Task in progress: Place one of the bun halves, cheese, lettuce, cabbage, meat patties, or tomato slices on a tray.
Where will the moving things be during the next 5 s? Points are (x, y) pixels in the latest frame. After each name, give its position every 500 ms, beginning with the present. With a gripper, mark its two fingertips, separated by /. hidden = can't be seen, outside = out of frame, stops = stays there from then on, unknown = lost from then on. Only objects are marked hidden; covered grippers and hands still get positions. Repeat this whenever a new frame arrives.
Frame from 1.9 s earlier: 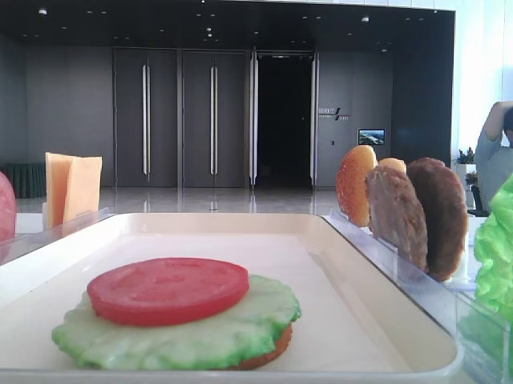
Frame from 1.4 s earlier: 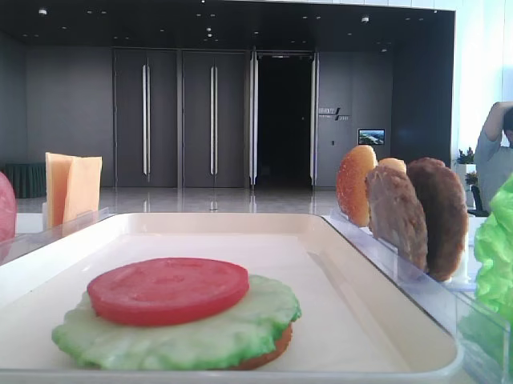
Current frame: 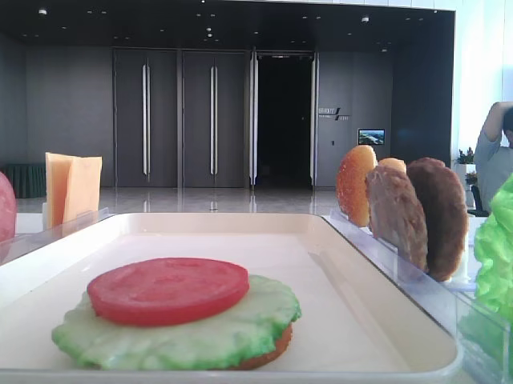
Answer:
robot's right gripper: outside outside outside outside outside outside outside outside (346, 24)/(423, 43) (320, 71)/(396, 86) (304, 108)/(380, 122)

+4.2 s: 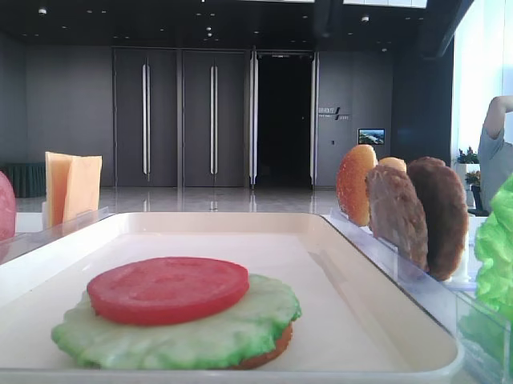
brown meat patty: (398, 219) (398, 219) (398, 219) (398, 219) (398, 219) (401, 219) (407, 219) (412, 218) (401, 219) stops
robot's right gripper: (334, 39)/(410, 56) (311, 85)/(388, 101) (298, 110)/(372, 124) (297, 142)/(367, 152) (313, 163)/(381, 168) (310, 164)/(375, 168) (316, 174)/(378, 175) (346, 182)/(405, 176) (320, 174)/(384, 175) (322, 169)/(385, 169) (314, 148)/(375, 150)

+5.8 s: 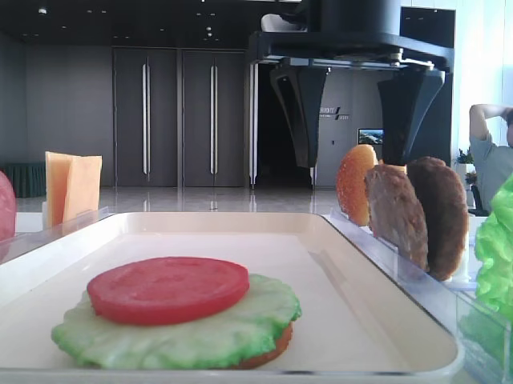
brown meat patty: (398, 219) (398, 219) (398, 219) (398, 219) (398, 219) (398, 219) (398, 219) (398, 219) (398, 220) (394, 210) (372, 175)
robot's right gripper: (314, 170)/(378, 170) (313, 170)/(378, 170) (325, 171)/(389, 171) (326, 182)/(392, 181) (342, 205)/(408, 202) (357, 204)/(412, 202) (342, 201)/(396, 203) (351, 195)/(403, 196) (360, 194)/(384, 195) (367, 194)/(382, 194) (333, 143)/(347, 144)

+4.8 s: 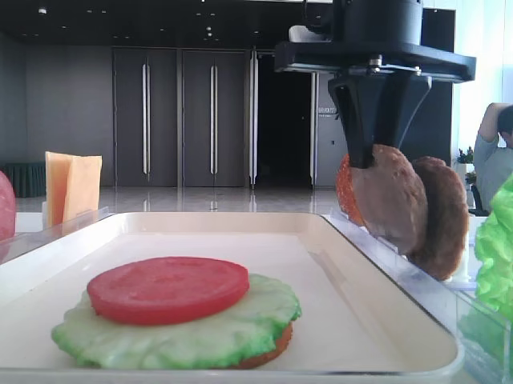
brown meat patty: (389, 199) (355, 149) (357, 107) (408, 56) (425, 38) (440, 21) (217, 2) (209, 51) (155, 94) (139, 135) (155, 178)
robot's right gripper: (359, 172)/(374, 173) (330, 121)/(344, 123) (329, 73)/(344, 76) (381, 11)/(398, 16) outside outside outside (216, 1)/(229, 21) (168, 41)/(183, 62) (151, 85)/(165, 106) (165, 117)/(180, 137)

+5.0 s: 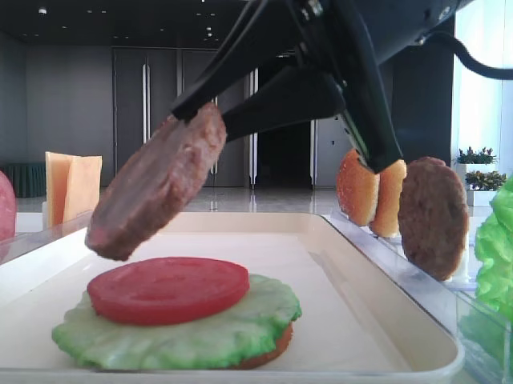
brown meat patty: (156, 182) (161, 182) (137, 219) (130, 240) (130, 247) (131, 250) (133, 254) (138, 260) (147, 270) (154, 276) (156, 279)
robot's right gripper: (169, 122)/(184, 142) (182, 124)/(195, 143) (162, 181)/(174, 201) (156, 189)/(168, 210) (153, 188)/(165, 208) (154, 190)/(166, 210) (157, 195)/(171, 217) (151, 185)/(182, 234) (142, 171)/(195, 254) (146, 183)/(203, 266) (181, 153)/(241, 222)

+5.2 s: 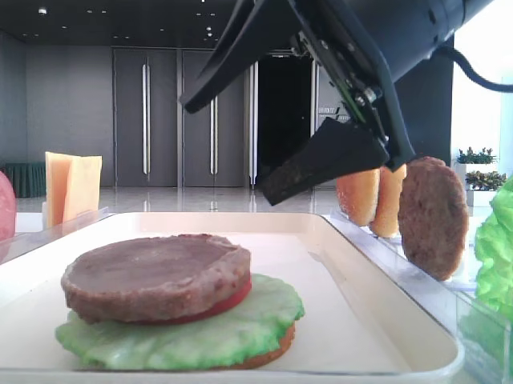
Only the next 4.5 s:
robot's right gripper: (188, 130)/(247, 195) (260, 89)/(314, 125) (337, 26)/(387, 36) (474, 46)/outside outside outside outside stops

